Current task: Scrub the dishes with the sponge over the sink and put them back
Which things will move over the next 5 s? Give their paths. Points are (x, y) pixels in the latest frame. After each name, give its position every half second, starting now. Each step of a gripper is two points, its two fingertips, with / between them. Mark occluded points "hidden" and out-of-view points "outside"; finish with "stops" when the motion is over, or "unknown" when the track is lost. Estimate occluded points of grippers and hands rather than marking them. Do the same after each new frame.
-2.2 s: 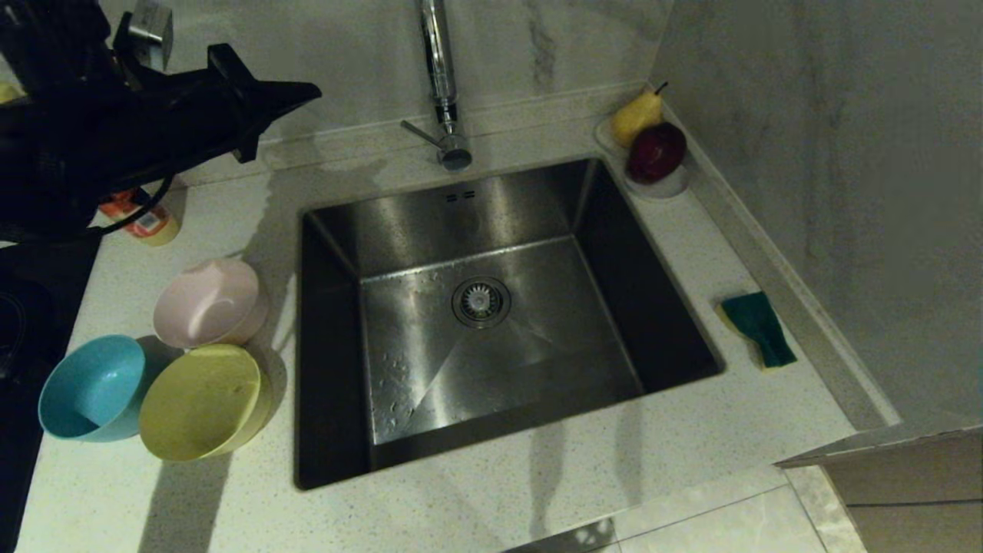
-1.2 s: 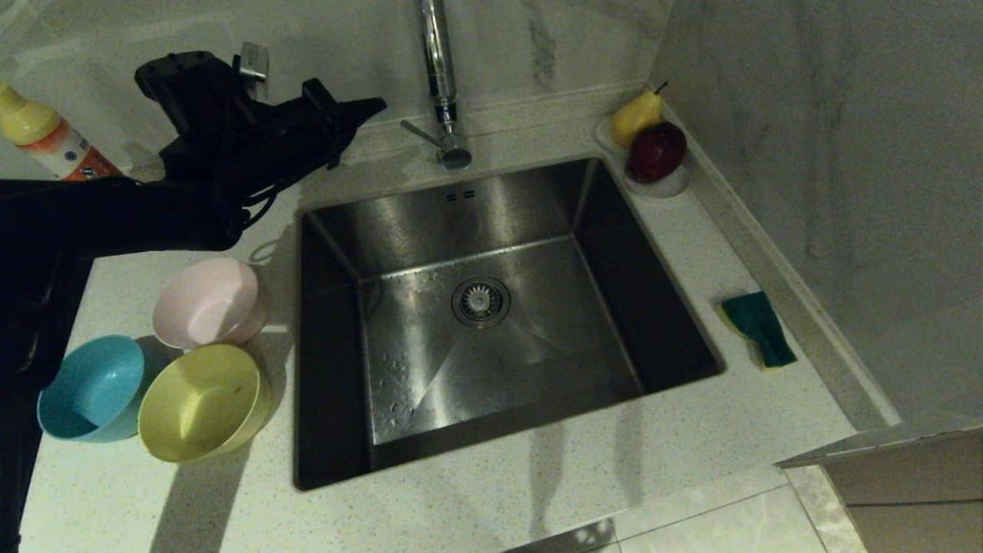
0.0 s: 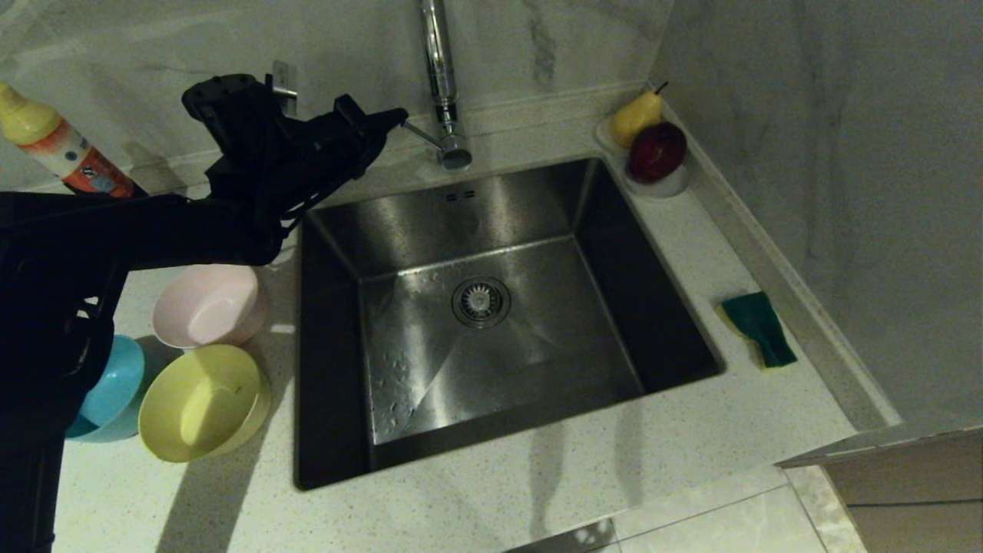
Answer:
robot's left gripper: (403, 116)/(403, 115) (411, 121)/(411, 121) (414, 125)/(414, 125) (417, 134)/(417, 133) (353, 32)/(354, 31) (215, 15)/(216, 14) outside outside outside outside outside

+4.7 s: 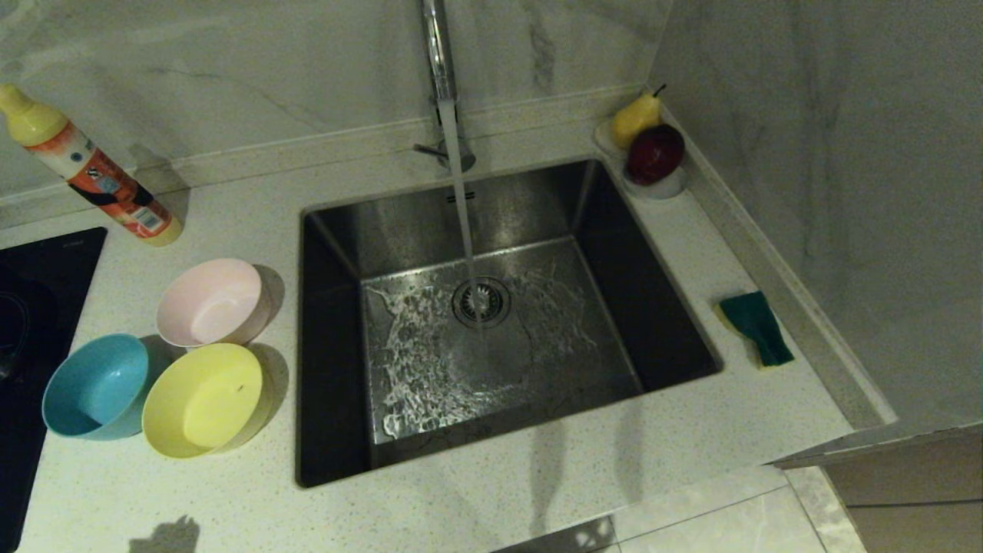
robot's right gripper: outside outside outside outside (910, 384)/(911, 383) (825, 379)/(827, 379) (789, 390)/(811, 381) (752, 368)/(802, 350) (740, 352)/(797, 331) (750, 358)/(809, 335) (761, 372)/(822, 347)

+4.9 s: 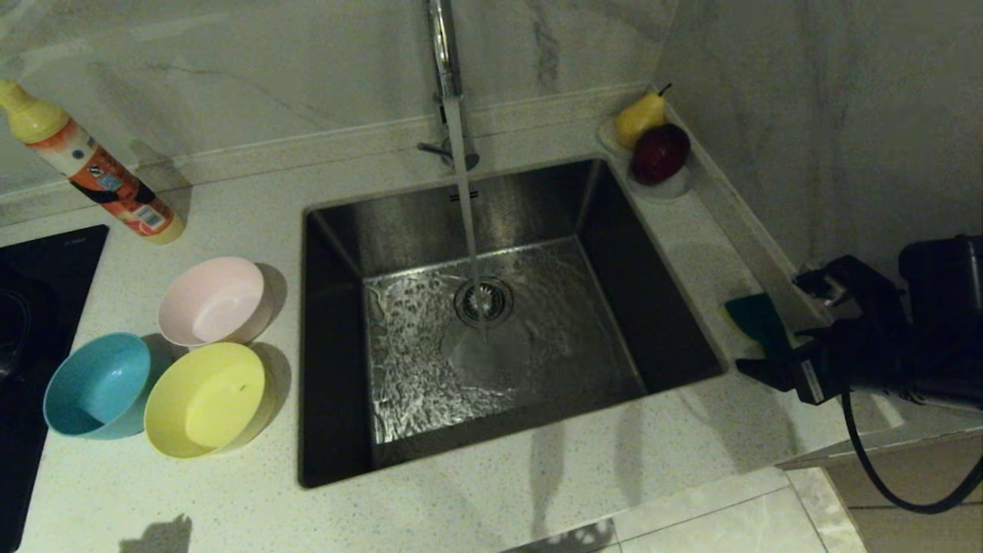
robot's right gripper: (759, 368)/(821, 344) (762, 383)/(823, 358) (760, 379)/(821, 355) (768, 375)/(812, 357) (786, 367)/(787, 367) (788, 362)/(790, 361) (793, 366)/(794, 366) (786, 378)/(795, 374) (767, 383)/(812, 363) (757, 385)/(815, 359) (750, 376)/(811, 348)

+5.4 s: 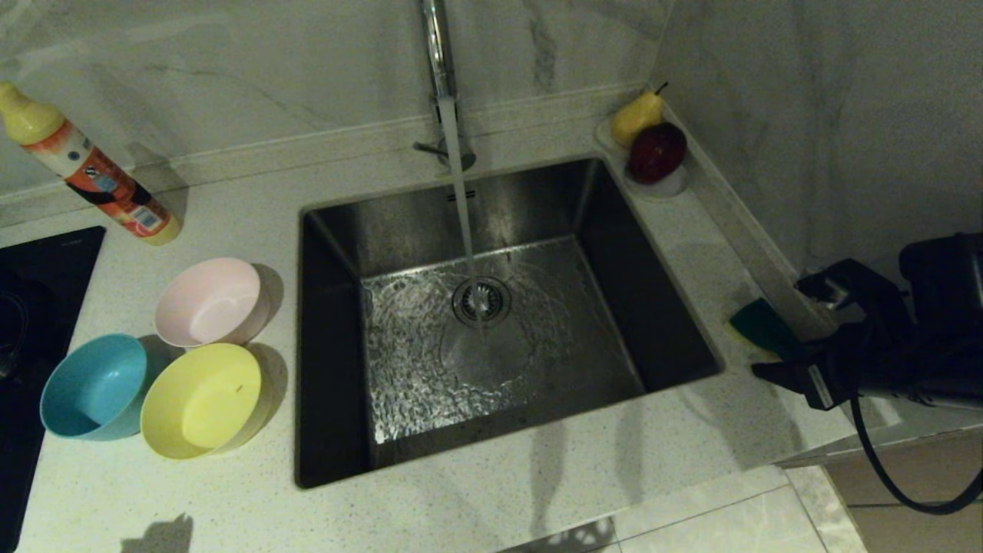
green and yellow sponge: (766, 335) (762, 336) (758, 337) (758, 339) (761, 341) (762, 341) (762, 341) (761, 341) (755, 348) (759, 349) (762, 315)
robot's right gripper: (759, 373)/(803, 353) (781, 367)/(782, 366) (781, 362)/(782, 361) (775, 371)/(777, 371) (756, 382)/(796, 363) (747, 390)/(802, 362) (741, 397)/(800, 366) (744, 395)/(796, 368) (768, 384)/(772, 382) (773, 381)/(775, 380) (769, 348)/(771, 347)

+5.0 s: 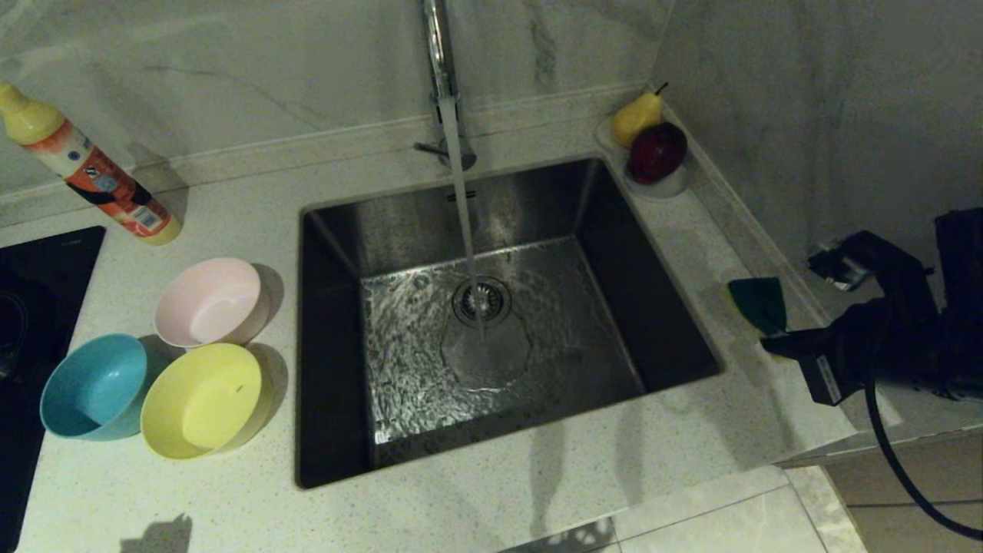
green and yellow sponge: (762, 315) (716, 319) (670, 324) (651, 338) (632, 350) (612, 359) (607, 357) (600, 360) (592, 370) stops
robot's left gripper: outside outside outside outside outside outside outside outside (21, 273)/(23, 273) (29, 296)/(30, 296) (5, 369)/(55, 340)
robot's right gripper: (769, 348)/(771, 347) (742, 364)/(743, 363) (683, 356)/(684, 355) (656, 374)/(658, 373) (647, 384)/(648, 383) (627, 396)/(629, 394) (620, 390)/(621, 389) (612, 393)/(613, 392) (604, 403)/(605, 402) stops

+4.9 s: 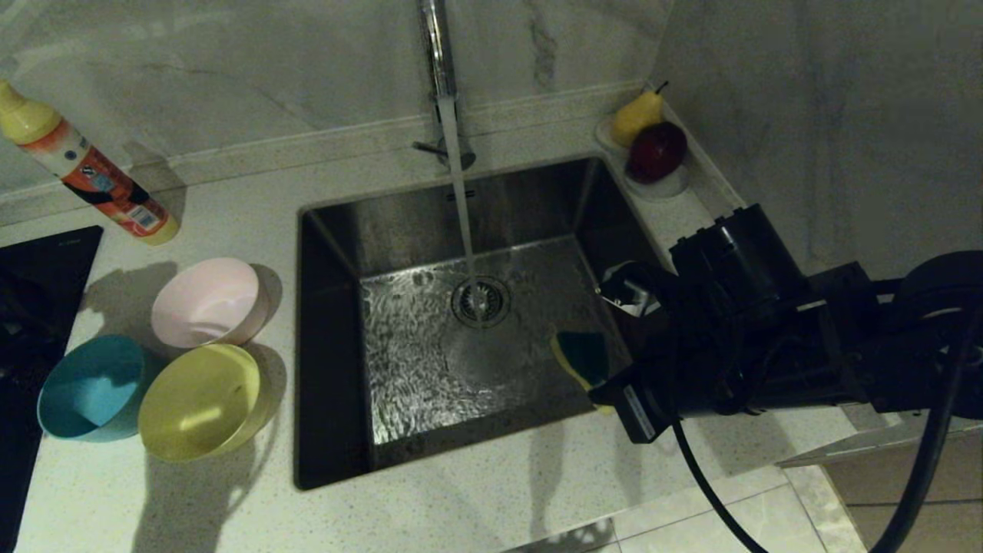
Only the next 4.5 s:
green and yellow sponge: (585, 369) (584, 370) (583, 370) (581, 370) (579, 369) (576, 369) (579, 370) (585, 364) (593, 357) (600, 351)
blue bowl: (97, 389) (97, 389) (97, 389) (92, 382) (84, 371) (75, 360) (38, 313) (58, 231) (200, 226) (370, 242)
robot's left gripper: (10, 357)/(52, 333) outside/(65, 362) (9, 431)/(90, 370) (18, 445)/(100, 381) (39, 437)/(87, 399) (43, 397)/(46, 395) outside outside (191, 228)/(194, 227) (340, 259)/(343, 258)
robot's right gripper: (597, 400)/(599, 399) (596, 402)/(597, 401) (596, 402)/(598, 401) (591, 400)/(593, 399) (589, 399)/(590, 398) (588, 398)/(590, 397) (592, 399)/(593, 398) (595, 398)/(597, 397) (605, 384)/(606, 383) (608, 384)/(610, 383)

